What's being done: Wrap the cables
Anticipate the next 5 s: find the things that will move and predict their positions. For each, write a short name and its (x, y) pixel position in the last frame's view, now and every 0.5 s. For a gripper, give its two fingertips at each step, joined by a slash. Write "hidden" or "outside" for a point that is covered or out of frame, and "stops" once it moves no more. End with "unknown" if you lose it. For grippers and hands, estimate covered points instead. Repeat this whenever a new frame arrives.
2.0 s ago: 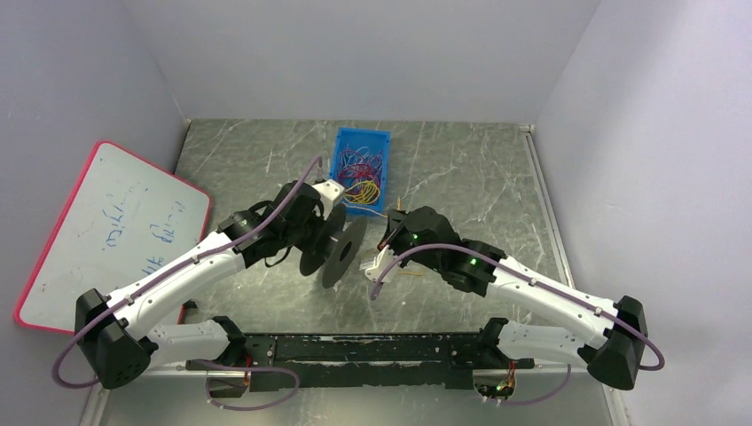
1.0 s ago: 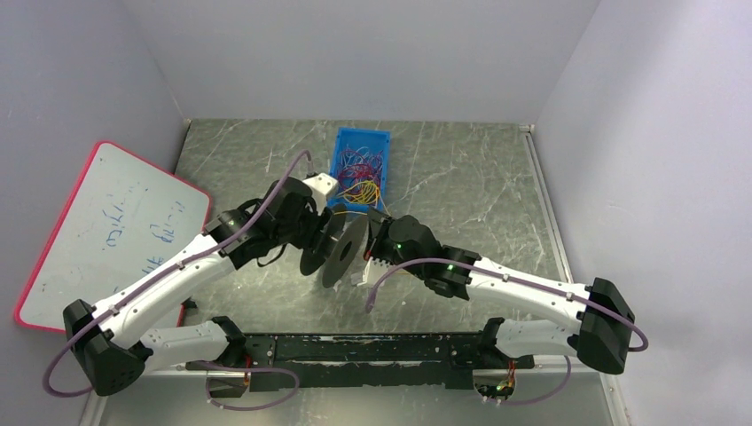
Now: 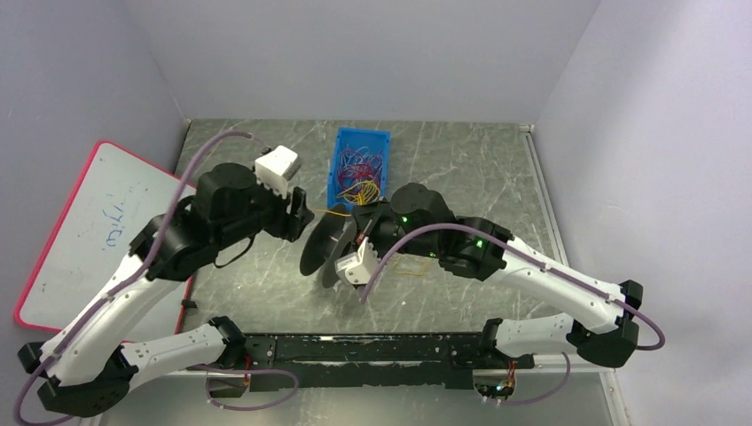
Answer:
yellow cable: (382, 251) (381, 256) (381, 262) (382, 266) (383, 271) (382, 264) (382, 259) (381, 258) (381, 257) (384, 259) (386, 260)
robot's left gripper: (291, 202)/(313, 216) (273, 193)/(296, 209) (284, 203)/(306, 216) (290, 221)/(311, 233) (297, 231)/(317, 242) (300, 228)/(320, 239) (307, 227)/(327, 239) (312, 224)/(331, 236) (315, 224)/(332, 233) (308, 225)/(327, 235) (306, 222)/(325, 235)
robot's right gripper: (350, 212)/(350, 212) (347, 236)/(347, 236) (342, 253)/(342, 253) (349, 264)/(349, 264) (343, 258)/(343, 258) (336, 239)/(336, 239) (337, 228)/(337, 228) (336, 233)/(336, 233) (334, 231)/(334, 231) (339, 234)/(339, 234) (350, 236)/(350, 236)

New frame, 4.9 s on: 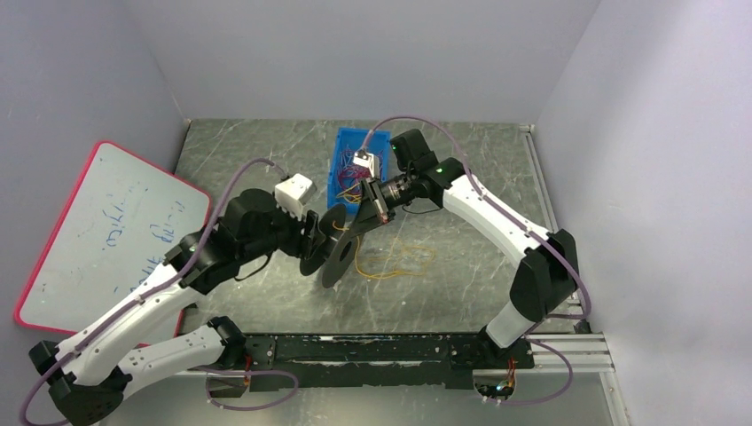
robot's left gripper: (306, 226)/(324, 237) (326, 224)/(338, 244) (337, 248)/(342, 264) (337, 260)/(339, 268) (337, 261)/(338, 265) (337, 258)/(339, 263) (318, 237)/(330, 253) (296, 224)/(317, 241) (300, 226)/(324, 241) (298, 218)/(322, 229) (307, 221)/(327, 231)
robot's right gripper: (349, 235)/(349, 235) (341, 257)/(341, 257) (344, 264)/(344, 264) (347, 253)/(347, 253) (347, 239)/(347, 239) (346, 231)/(346, 231) (347, 230)/(347, 230) (342, 234)/(342, 234) (342, 229)/(342, 229) (337, 221)/(337, 221) (336, 217)/(336, 217)

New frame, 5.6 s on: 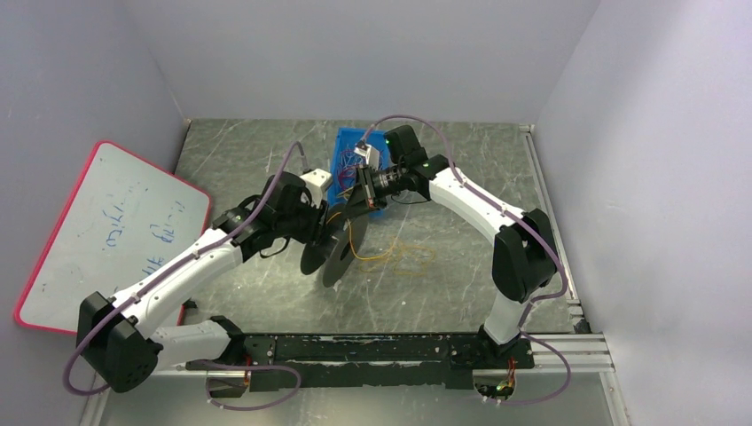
black spool: (333, 246) (331, 247) (330, 249) (327, 250) (319, 252) (321, 250) (322, 247) (323, 244) (326, 239) (328, 226) (320, 203)
yellow cable: (383, 253) (384, 249) (385, 247) (385, 245) (382, 244) (381, 244) (385, 238) (390, 232) (392, 228) (380, 234) (353, 246)
robot's left gripper: (315, 228)/(326, 233) (321, 230)/(321, 230) (321, 231)/(322, 231) (316, 235)/(316, 236) (308, 237)/(308, 238) (308, 236)/(309, 236) (308, 234)/(309, 234) (308, 227)/(308, 227) (308, 228)/(309, 229) (307, 215)/(307, 215) (297, 196)/(298, 196)
robot's right gripper: (341, 217)/(341, 217) (341, 216)/(341, 216) (343, 214)/(343, 214) (357, 197)/(363, 196) (385, 218)/(397, 214) (382, 238)/(393, 236) (373, 248)/(379, 247) (388, 236)/(388, 236) (412, 224)/(412, 224) (404, 248)/(404, 248) (369, 272)/(369, 272)

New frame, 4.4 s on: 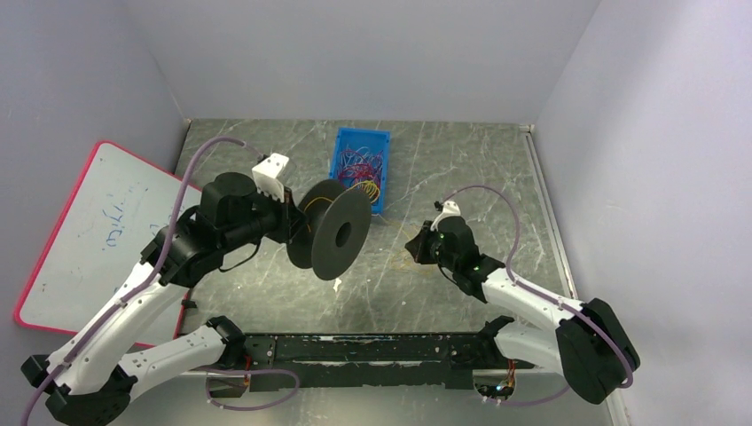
black spool: (329, 229) (322, 204) (309, 195) (309, 207) (311, 220) (314, 237) (322, 248) (325, 246) (328, 248) (329, 245) (326, 220)
yellow cable: (383, 233) (355, 245) (339, 253) (340, 254) (345, 256) (353, 248) (363, 236) (362, 233) (360, 240) (357, 243) (349, 234)
robot's left gripper: (307, 218)/(308, 218) (298, 197)/(299, 197) (287, 193)/(288, 193) (285, 202)/(286, 202) (294, 212)/(295, 212) (303, 225)/(304, 225) (308, 235)/(309, 236) (307, 234)/(308, 234) (307, 233)/(308, 233) (306, 229)/(306, 230) (296, 204)/(296, 204)
robot's right gripper: (407, 245)/(407, 245) (373, 271)/(373, 271) (335, 288)/(335, 288) (321, 284)/(321, 284) (327, 250)/(327, 250) (351, 213)/(351, 213) (366, 205)/(366, 205) (381, 208)/(385, 206) (378, 218)/(386, 214) (373, 221)/(381, 216) (371, 239)/(371, 239)

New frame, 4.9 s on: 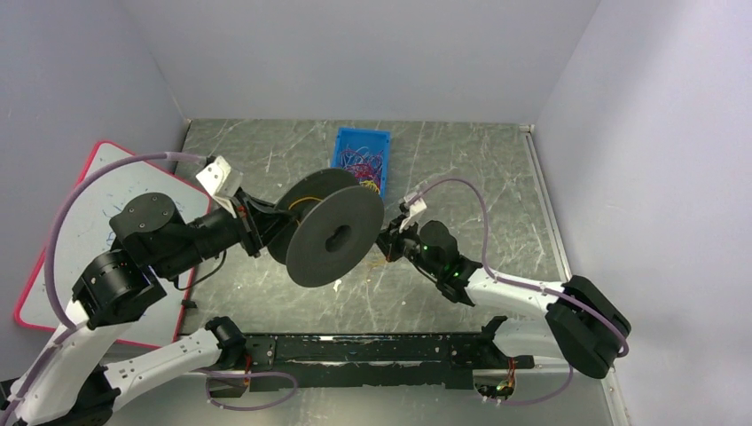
black spool: (325, 227) (329, 191) (315, 178) (309, 205) (307, 225) (310, 238) (318, 256) (327, 258) (335, 259) (344, 257) (350, 231)
yellow cable: (350, 235) (342, 231) (328, 245) (329, 287) (336, 268) (346, 247) (357, 224) (360, 230) (364, 238) (366, 244) (358, 242)
robot's left gripper: (297, 211)/(298, 212) (299, 181)/(300, 181) (290, 174)/(291, 174) (289, 191)/(290, 191) (292, 202)/(292, 202) (305, 213)/(306, 213) (313, 229)/(314, 230) (318, 240)/(318, 240) (316, 243)/(316, 243) (326, 226)/(327, 226) (325, 197)/(326, 198)
robot's right gripper: (371, 234)/(371, 234) (360, 260)/(360, 260) (332, 286)/(332, 286) (318, 289)/(318, 289) (324, 254)/(324, 254) (351, 215)/(351, 215) (358, 186)/(358, 186) (358, 196)/(358, 196) (371, 231)/(371, 231) (368, 252)/(368, 252) (366, 266)/(366, 266)

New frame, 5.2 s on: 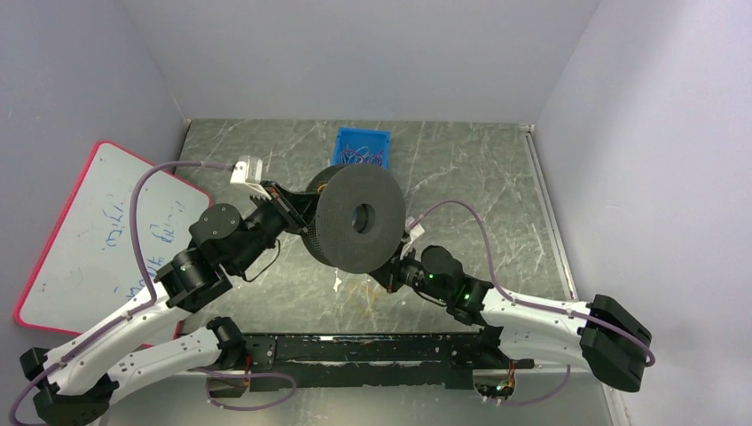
black spool: (353, 219) (336, 195) (335, 197) (337, 209) (336, 223) (335, 226) (334, 232) (333, 238) (332, 244) (325, 250) (315, 260)
yellow cable: (355, 241) (337, 242) (336, 244) (336, 249) (337, 248) (342, 242) (342, 232) (342, 222) (348, 219) (351, 223) (345, 232)
robot's left gripper: (323, 192)/(323, 192) (303, 179)/(304, 179) (304, 179)/(305, 178) (310, 190)/(311, 190) (314, 202)/(315, 201) (317, 204)/(318, 204) (322, 214)/(322, 215) (325, 215)/(325, 216) (325, 214)/(326, 214) (314, 235)/(315, 235) (308, 233)/(309, 234)
robot's right gripper: (364, 268)/(364, 268) (350, 287)/(350, 287) (326, 292)/(326, 292) (322, 277)/(322, 277) (322, 256)/(322, 256) (333, 224)/(333, 224) (346, 217)/(346, 217) (362, 200)/(362, 200) (368, 189)/(368, 189) (392, 189)/(392, 189) (385, 211)/(385, 211)

